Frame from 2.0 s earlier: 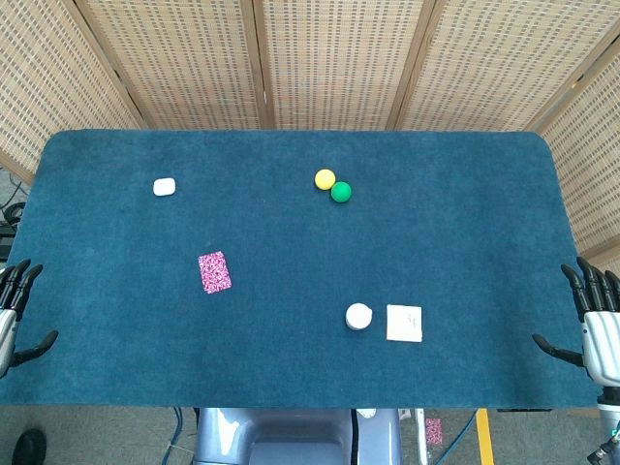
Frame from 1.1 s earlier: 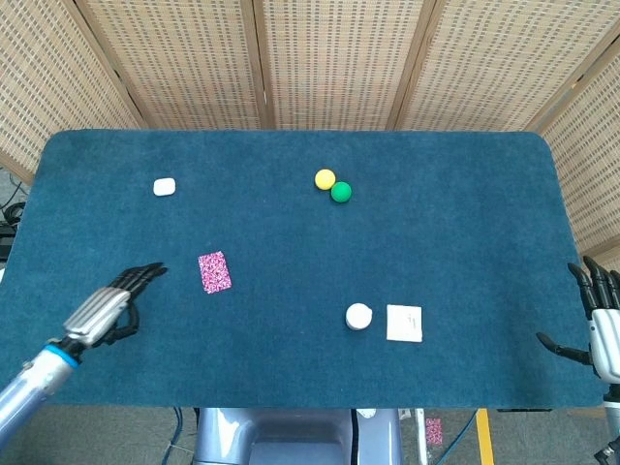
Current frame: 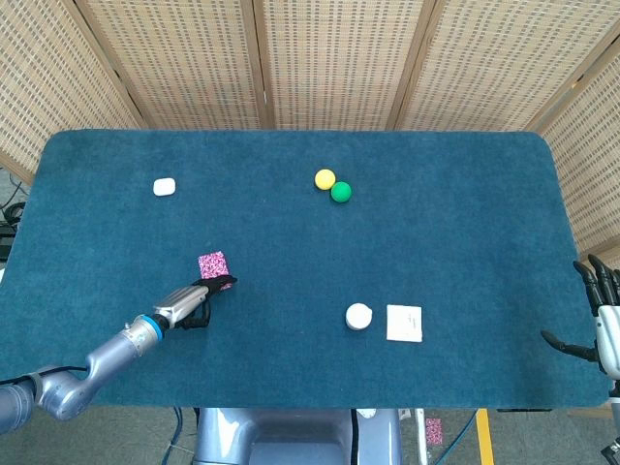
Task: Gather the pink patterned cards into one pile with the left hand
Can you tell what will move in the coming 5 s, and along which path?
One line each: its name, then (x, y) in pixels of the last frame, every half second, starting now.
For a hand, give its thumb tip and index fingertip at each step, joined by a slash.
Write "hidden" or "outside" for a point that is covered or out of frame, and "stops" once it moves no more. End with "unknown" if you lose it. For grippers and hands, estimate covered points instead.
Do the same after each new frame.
pink patterned card: (215, 272) (222, 281) (231, 304) stops
pink patterned card: (215, 272) (215, 272) (215, 272) (215, 272) (215, 272) (215, 272) (215, 272) (207, 271) (180, 269) (160, 266) (155, 265)
left robot hand: (206, 318)/(236, 280) (215, 325)/(246, 291) (219, 353)/(256, 320) (219, 356)/(257, 320) (214, 324)/(248, 285) (215, 306)/(244, 267) (213, 306)/(240, 270) (204, 304)/(230, 267) (181, 301)/(204, 264) (160, 292)/(182, 252) (161, 278)/(176, 233)

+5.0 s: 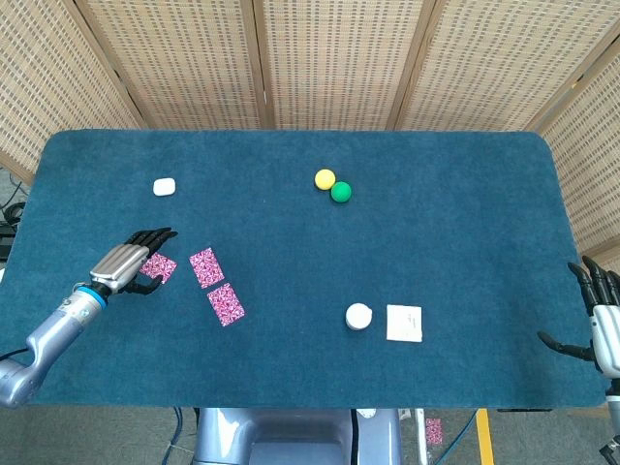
pink patterned card: (206, 267) (206, 267) (206, 267) (206, 267) (206, 267) (206, 267) (207, 267) (207, 267) (207, 267) (202, 268) (178, 252)
left robot hand: (161, 278)/(176, 233) (179, 276)/(196, 246) (186, 279)/(208, 248) (193, 281)/(221, 250) (202, 285)/(231, 256) (202, 284)/(228, 258) (198, 282)/(222, 257) (194, 284)/(219, 256) (196, 282)/(223, 256) (194, 281)/(215, 257) (171, 263)/(187, 241)

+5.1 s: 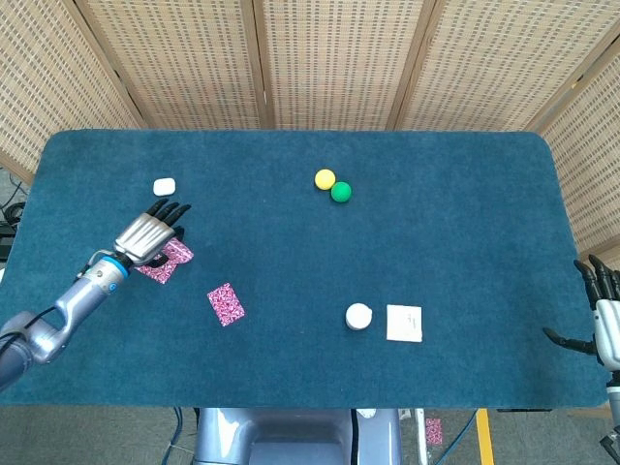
pink patterned card: (173, 249) (148, 262) (159, 264) stops
left robot hand: (167, 260)/(181, 238) (141, 274)/(153, 252) (152, 278)/(163, 256) (153, 277)/(167, 248) (147, 279)/(162, 249) (144, 271)/(158, 237) (206, 297)/(232, 265) (213, 318)/(242, 292) stops

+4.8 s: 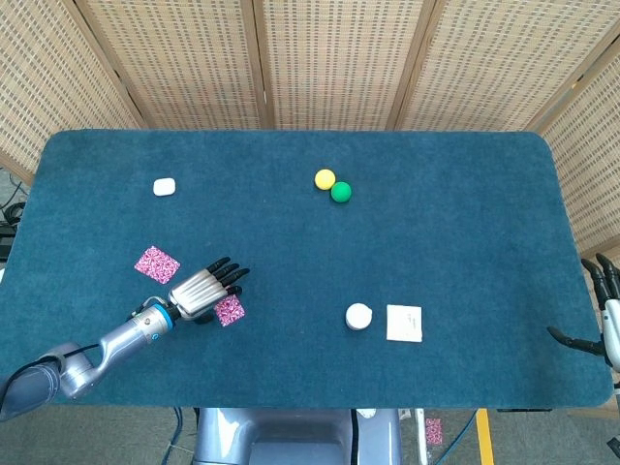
pink patterned card: (226, 304) (227, 305) (224, 306) (220, 300) (194, 280) (162, 270) (153, 267) (155, 265) stops
left robot hand: (213, 317)/(240, 294) (215, 316)/(241, 294) (212, 313)/(234, 292) (208, 306)/(230, 285) (184, 288)/(202, 266) (151, 280)/(165, 255) (143, 278)/(156, 252) (146, 276)/(159, 250) (148, 276)/(159, 249) (146, 275)/(162, 240) (138, 271)/(152, 227)

